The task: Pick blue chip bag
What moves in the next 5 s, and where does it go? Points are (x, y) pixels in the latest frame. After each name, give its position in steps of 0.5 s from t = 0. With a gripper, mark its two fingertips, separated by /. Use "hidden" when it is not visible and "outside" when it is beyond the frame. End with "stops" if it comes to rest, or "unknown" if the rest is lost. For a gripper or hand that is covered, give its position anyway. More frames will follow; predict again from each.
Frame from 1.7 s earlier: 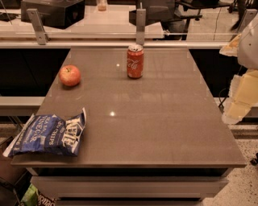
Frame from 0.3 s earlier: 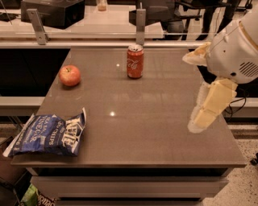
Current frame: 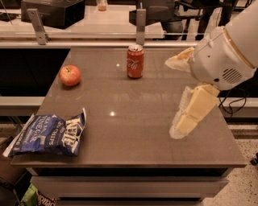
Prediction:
blue chip bag: (48, 135) (48, 135) (48, 135) (48, 135) (48, 135) (48, 135) (47, 135) (46, 134) (44, 130) (43, 125) (42, 123)
robot gripper: (174, 135)/(166, 63) (160, 136)/(156, 63) (137, 133)/(138, 63) (108, 128)/(116, 61) (89, 133)/(100, 71) (76, 144)/(89, 85) (68, 153)/(83, 92) (60, 159)/(78, 96) (58, 150)/(72, 103) (58, 135)/(65, 113) (57, 130)/(62, 117)

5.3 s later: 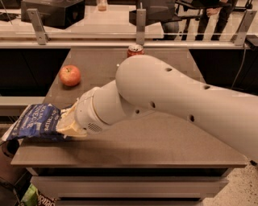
robot gripper: (57, 129)/(62, 117) (56, 129)/(61, 117) (54, 147)/(65, 106) (50, 163)/(67, 95) (44, 161)/(61, 93) (37, 159)/(54, 91) (28, 157)/(44, 90) (20, 154)/(34, 97) (20, 142)/(29, 107) (19, 132)/(25, 116) (20, 129)/(24, 117)

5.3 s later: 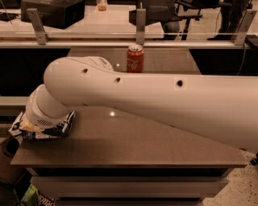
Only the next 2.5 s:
blue chip bag: (43, 121) (46, 114) (53, 98) (63, 86) (73, 73) (79, 65)
robot gripper: (20, 127)/(24, 117) (22, 116)/(25, 106) (29, 96)/(32, 88) (40, 79)/(42, 71) (50, 63)/(52, 54) (57, 51)/(59, 42)

